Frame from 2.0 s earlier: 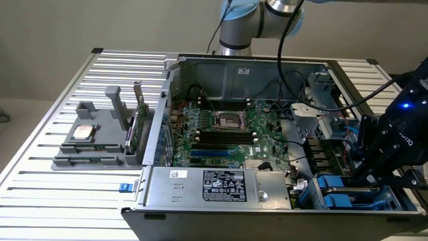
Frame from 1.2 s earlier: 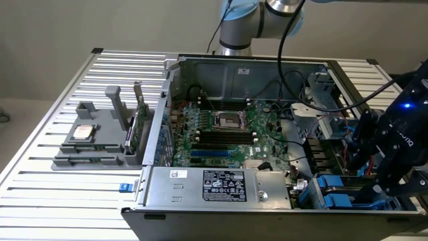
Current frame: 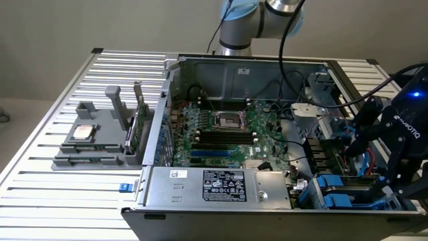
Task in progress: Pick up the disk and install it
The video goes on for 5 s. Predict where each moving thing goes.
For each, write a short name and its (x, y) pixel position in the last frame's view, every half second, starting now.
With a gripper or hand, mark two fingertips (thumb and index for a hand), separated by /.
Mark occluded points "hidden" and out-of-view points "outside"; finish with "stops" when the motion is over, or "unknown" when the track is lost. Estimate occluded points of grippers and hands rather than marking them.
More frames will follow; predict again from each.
black Robotiq gripper: (347, 153)/(367, 196) (348, 149)/(371, 192) (350, 148)/(371, 187) (351, 153)/(365, 178) (348, 157)/(357, 175) (343, 161)/(349, 173) (337, 165)/(341, 171) (337, 165)/(340, 171) (338, 165)/(341, 170) (340, 165)/(343, 171) (343, 163)/(349, 174)

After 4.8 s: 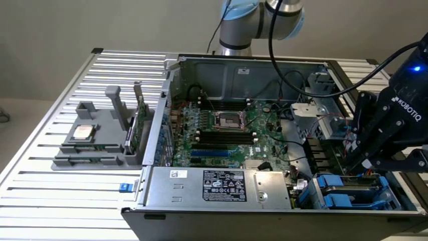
black Robotiq gripper: (343, 167)/(347, 173) (344, 157)/(352, 175) (341, 148)/(352, 169) (334, 140)/(347, 157) (338, 139)/(349, 156) (341, 138)/(350, 156) (342, 139)/(350, 157) (342, 140)/(351, 157) (343, 141)/(351, 158) (343, 142)/(352, 158) (344, 144)/(352, 159)

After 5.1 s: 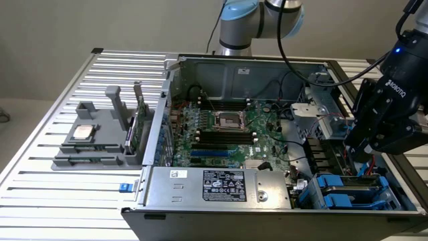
black Robotiq gripper: (344, 144)/(352, 159) (344, 145)/(353, 161) (345, 143)/(355, 163) (345, 139)/(358, 167) (345, 139)/(359, 168) (345, 139)/(360, 170) (345, 140)/(361, 171) (345, 145)/(358, 168) (345, 149)/(355, 165) (346, 154)/(353, 162) (346, 156)/(352, 161)

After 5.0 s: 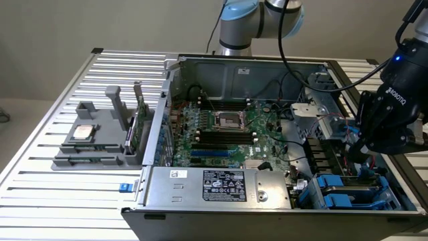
black Robotiq gripper: (346, 156)/(352, 161) (346, 155)/(353, 163) (346, 152)/(354, 164) (346, 149)/(355, 165) (346, 148)/(355, 164) (346, 148)/(355, 164) (346, 147)/(355, 163) (346, 147)/(354, 163) (347, 148)/(355, 163) (348, 150)/(356, 164) (349, 153)/(357, 164)

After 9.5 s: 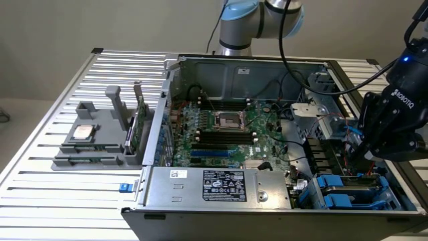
black Robotiq gripper: (348, 159)/(356, 171) (349, 156)/(357, 169) (349, 154)/(358, 167) (349, 152)/(358, 166) (350, 150)/(359, 164) (349, 149)/(359, 164) (349, 151)/(359, 165) (348, 152)/(358, 167) (346, 149)/(356, 165) (345, 146)/(355, 163) (345, 145)/(355, 162)
gloved human hand: outside outside outside outside outside outside outside (359, 55)/(366, 61) (312, 53)/(318, 59) (240, 50)/(245, 57) (147, 46)/(152, 52)

